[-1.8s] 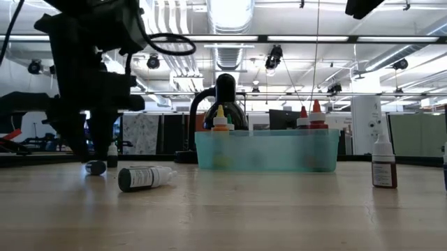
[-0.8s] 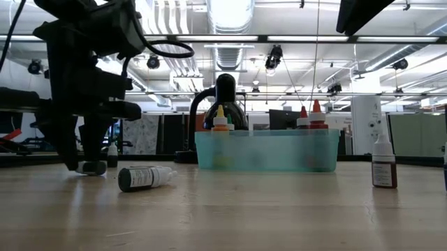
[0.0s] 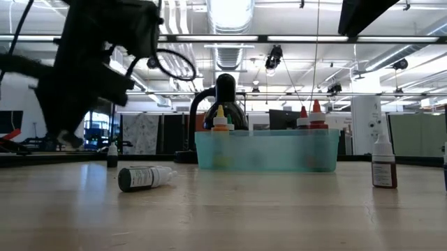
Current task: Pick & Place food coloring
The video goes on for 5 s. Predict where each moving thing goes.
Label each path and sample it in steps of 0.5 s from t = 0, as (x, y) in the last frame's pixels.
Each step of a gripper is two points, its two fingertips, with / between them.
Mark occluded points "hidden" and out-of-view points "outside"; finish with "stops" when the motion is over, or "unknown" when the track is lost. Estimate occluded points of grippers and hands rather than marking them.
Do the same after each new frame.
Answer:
dark blue food coloring bottle: (69, 139) (44, 146) (12, 154) (15, 156) stops
robot's left gripper: (63, 143)/(59, 143) (35, 142)/(31, 142) (4, 148)/outside (6, 149)/outside (15, 149)/(4, 150) (43, 149)/(34, 151) (136, 123)/(134, 122) (141, 119)/(143, 113) (176, 125)/(179, 121) (166, 169)/(172, 166) (164, 183)/(174, 182)
robot's right gripper: (342, 36)/(347, 37) (367, 46)/(373, 47) (381, 47)/(387, 47) (382, 46)/(388, 46) (382, 46)/(388, 47) (382, 46)/(387, 47) (382, 45)/(388, 46) (369, 44)/(375, 46) (374, 42)/(381, 44) (376, 46)/(383, 49) (375, 48)/(389, 53)

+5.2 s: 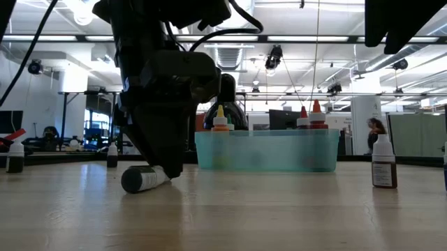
robot's left gripper: (161, 185)/(170, 185) (161, 186)/(164, 186) (189, 145)/(189, 145) (169, 129)/(169, 129) (146, 72)/(146, 72) (118, 24)/(118, 24) (82, 4)/(82, 4) outside outside outside (133, 22)/(133, 22)
robot's right gripper: (372, 49)/(387, 54) (369, 51)/(384, 56) (370, 52)/(384, 56) (360, 43)/(371, 50) (302, 49)/(312, 54) (275, 53)/(284, 58) (236, 20)/(247, 31) (222, 5)/(232, 17) (221, 6)/(230, 16) (220, 23)/(228, 31) (217, 32)/(223, 38)

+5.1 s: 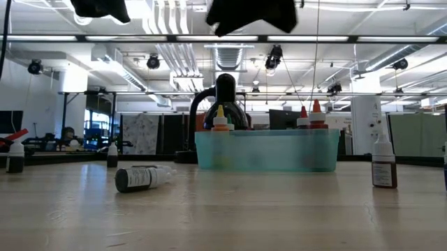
dark green food coloring bottle: (142, 179) (142, 179) (143, 179) (143, 178) (142, 179) (142, 179) (142, 179) (142, 179) (141, 179) (170, 174) (276, 153)
robot's left gripper: (128, 19)/(128, 19) (100, 29)/(100, 29) (79, 50)/(79, 50) (81, 50)/(81, 50) (83, 50)/(83, 50) (85, 50)/(85, 50) stops
robot's right gripper: (212, 28)/(218, 35) (164, 95)/(164, 101) (169, 145)/(160, 142) (169, 185)/(159, 177) (164, 182)/(160, 178) (150, 175)/(149, 173) (151, 177)/(150, 175) (158, 187)/(157, 184) (158, 187)/(157, 185) (187, 176)/(186, 175) (301, 130)/(303, 132)

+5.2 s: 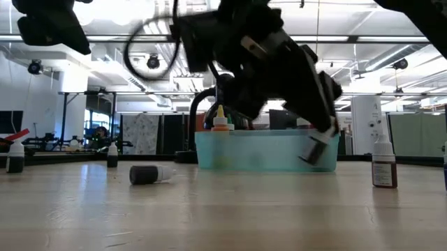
dark green food coloring bottle: (318, 144) (351, 157) (322, 158) (312, 163) stops
dark red food coloring bottle: (152, 174) (152, 174) (152, 174) (152, 174) (152, 174) (152, 174) (152, 174) (152, 174) (152, 174) (154, 173) (165, 173)
robot's right gripper: (329, 127)/(333, 129) (362, 141)/(367, 143) (331, 142)/(339, 146) (321, 139)/(337, 148) (233, 113)/(247, 126) (154, 119)/(148, 122) (168, 156)/(159, 155) (166, 170)/(157, 167) (164, 176)/(158, 174) (162, 174)/(159, 173) (175, 173)/(176, 173)

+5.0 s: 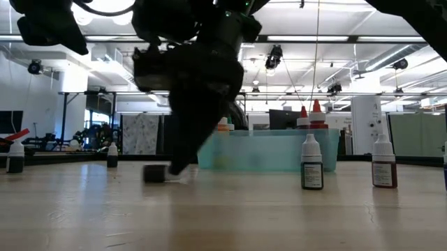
dark red food coloring bottle: (165, 173) (275, 114) (319, 146) (337, 154) (338, 159) stops
robot's right gripper: (175, 173)/(176, 173) (282, 107)/(285, 109) (322, 139)/(326, 139) (341, 145)/(347, 145) (321, 146)/(329, 147) (263, 125)/(270, 127) (187, 61)/(193, 63) (173, 45)/(179, 48) stops

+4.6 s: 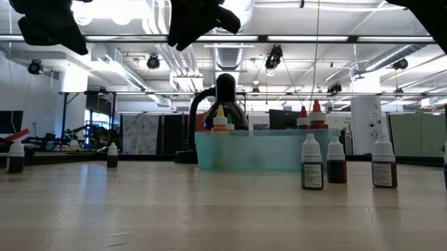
robot's right gripper: (173, 46)/(179, 48) (173, 45)/(179, 49) (155, 32)/(161, 36) (133, 9)/(140, 15) (132, 9)/(140, 16) (132, 8)/(139, 15) (132, 8)/(139, 15) (127, 2)/(134, 9) outside outside (273, 11)/(280, 24)

